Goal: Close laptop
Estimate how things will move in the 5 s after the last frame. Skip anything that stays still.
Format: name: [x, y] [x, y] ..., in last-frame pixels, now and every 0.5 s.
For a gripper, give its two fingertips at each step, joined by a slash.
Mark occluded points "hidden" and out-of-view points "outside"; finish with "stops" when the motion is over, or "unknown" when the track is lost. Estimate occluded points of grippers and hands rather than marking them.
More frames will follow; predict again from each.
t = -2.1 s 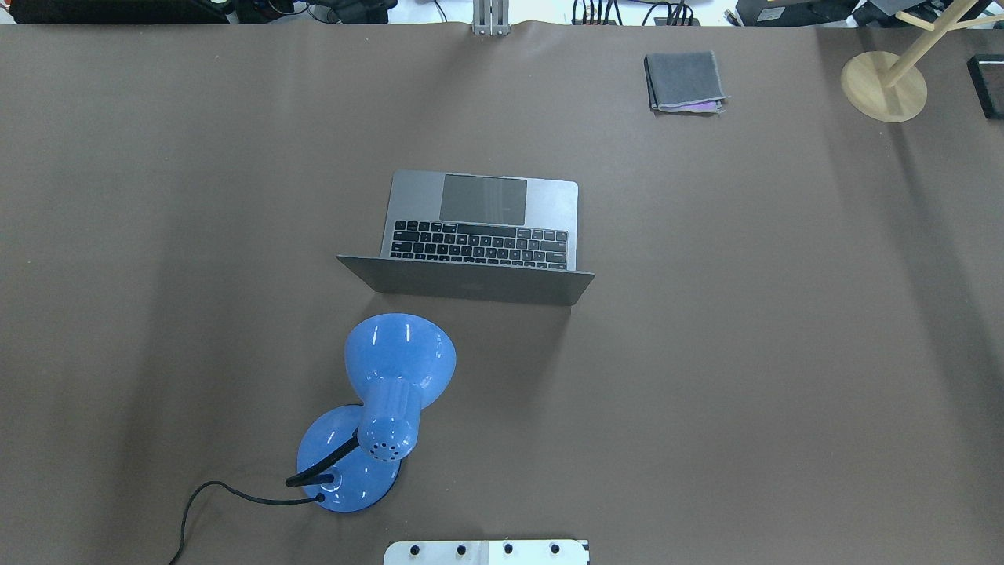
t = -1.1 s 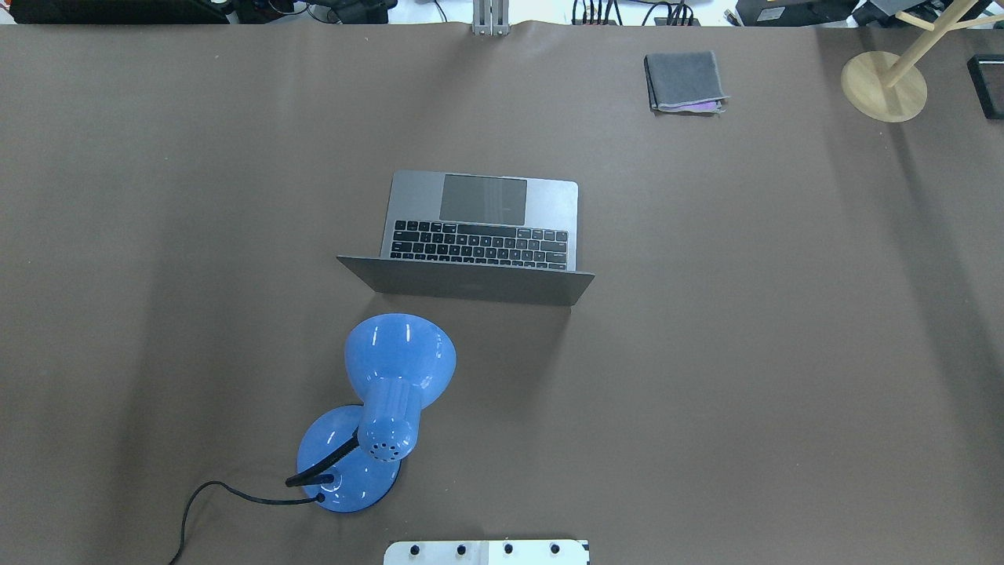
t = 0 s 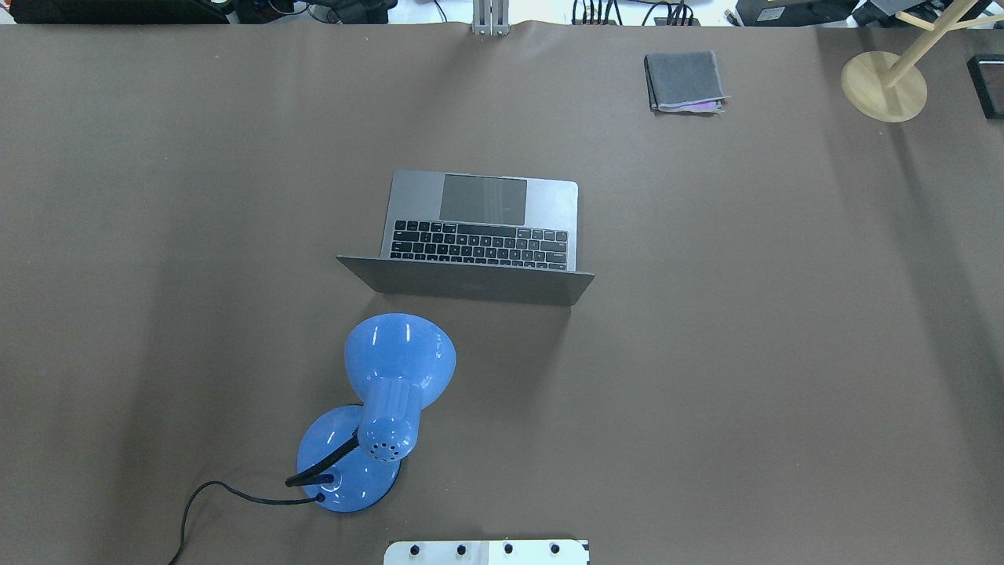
robot's left gripper: outside outside outside outside [78, 230]/[101, 222] [230, 267]/[230, 267] [303, 315]/[303, 315] [361, 309]/[361, 309] [378, 294]/[378, 294] [382, 275]/[382, 275] [381, 252]/[381, 252]
robot's right gripper: outside outside outside [941, 210]/[997, 208] [758, 271]/[805, 278] [641, 337]/[641, 337] [604, 343]/[604, 343] [603, 311]/[603, 311] [589, 304]/[589, 304] [570, 294]/[570, 294] [565, 259]/[565, 259]

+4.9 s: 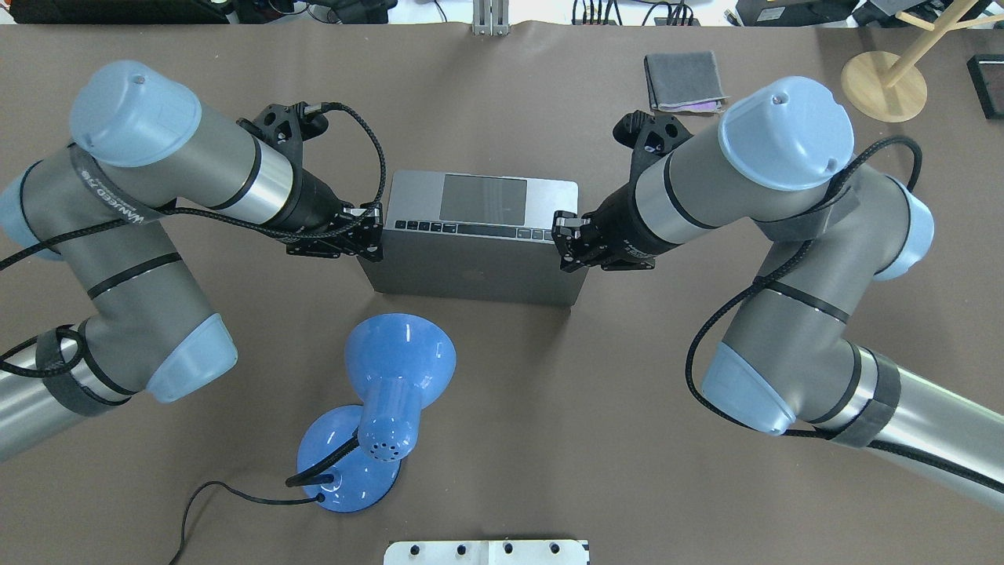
robot's left gripper: [380, 255]/[380, 255] [392, 226]/[392, 226] [401, 197]/[401, 197] [406, 173]/[406, 173] [411, 169]/[411, 169] [410, 171]/[410, 171] [404, 156]/[411, 155] [236, 119]/[291, 117] outside/[3, 150] outside outside
robot's right gripper: [565, 264]/[565, 264] [562, 219]/[562, 219] [549, 184]/[549, 184] [539, 167]/[539, 167] [536, 168]/[536, 168] [537, 180]/[537, 180] [539, 168]/[540, 169] [644, 104]/[675, 119] [862, 142]/[911, 154] outside outside

